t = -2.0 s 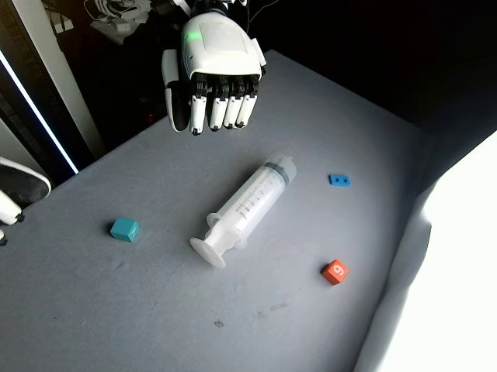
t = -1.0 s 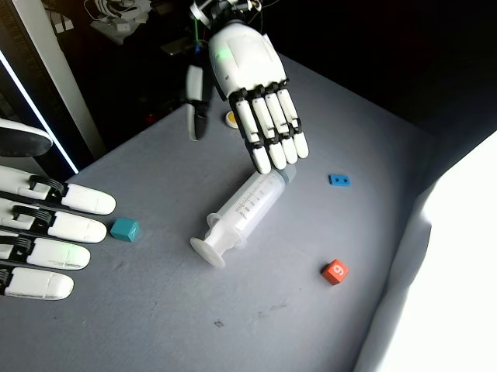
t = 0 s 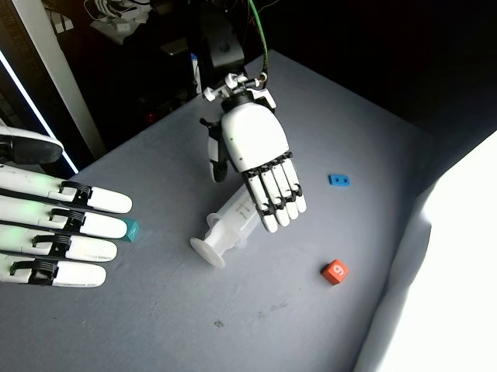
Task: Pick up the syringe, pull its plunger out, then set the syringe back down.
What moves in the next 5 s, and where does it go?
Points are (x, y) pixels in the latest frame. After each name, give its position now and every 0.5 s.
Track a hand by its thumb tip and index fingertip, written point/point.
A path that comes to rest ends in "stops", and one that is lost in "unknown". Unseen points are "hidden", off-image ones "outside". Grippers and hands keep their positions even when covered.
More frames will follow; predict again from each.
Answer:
large translucent plastic syringe: (246, 209) (246, 209) (245, 209) (236, 209) (226, 208) (225, 188) (228, 183) (229, 179) (235, 178) (235, 178) (220, 182)
left white robot hand: (62, 150)/(131, 205) (64, 150)/(132, 199) (65, 159)/(131, 208) (68, 166)/(131, 214) (68, 164)/(130, 217) (84, 152)/(157, 188) (118, 181)/(194, 218) (155, 198)/(230, 240) (200, 203)/(273, 237) (203, 201)/(265, 229) (188, 199)/(243, 229)
right white robot hand: (218, 181)/(273, 231) (221, 189)/(272, 238) (226, 192)/(276, 239) (220, 201)/(259, 225) (213, 197)/(250, 225) (210, 175)/(249, 206) (213, 169)/(253, 203) (215, 165)/(255, 201) (219, 165)/(259, 198) (219, 165)/(259, 198) (210, 162)/(248, 201)

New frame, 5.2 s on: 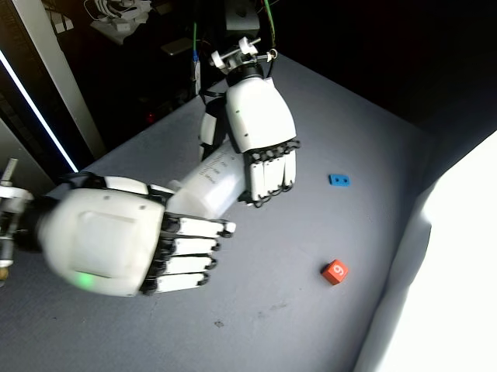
large translucent plastic syringe: (214, 184) (194, 192) (175, 200) (172, 204) (182, 206) (197, 209) (215, 209) (237, 199) (230, 195) stops
left white robot hand: (182, 198)/(235, 229) (145, 216)/(195, 246) (107, 233)/(155, 263) (91, 241)/(138, 273) (84, 237)/(135, 281) (80, 227)/(138, 287) (71, 222)/(136, 288) (47, 231)/(118, 269) (53, 226)/(124, 260) stops
right white robot hand: (206, 161)/(244, 202) (199, 161)/(237, 203) (193, 161)/(230, 204) (197, 160)/(234, 203) (206, 160)/(244, 200) (216, 160)/(257, 196) (228, 160)/(270, 190) (242, 158)/(282, 179) (233, 160)/(271, 178) (229, 160)/(266, 176) (229, 165)/(271, 185)

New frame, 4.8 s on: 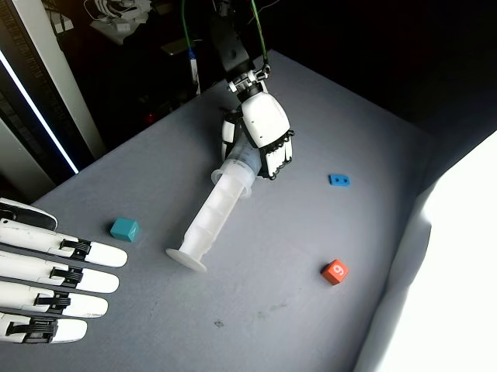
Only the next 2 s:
right white robot hand: (227, 160)/(264, 177) (226, 168)/(275, 190) (222, 171)/(278, 193) (228, 169)/(290, 191) (231, 163)/(301, 186)

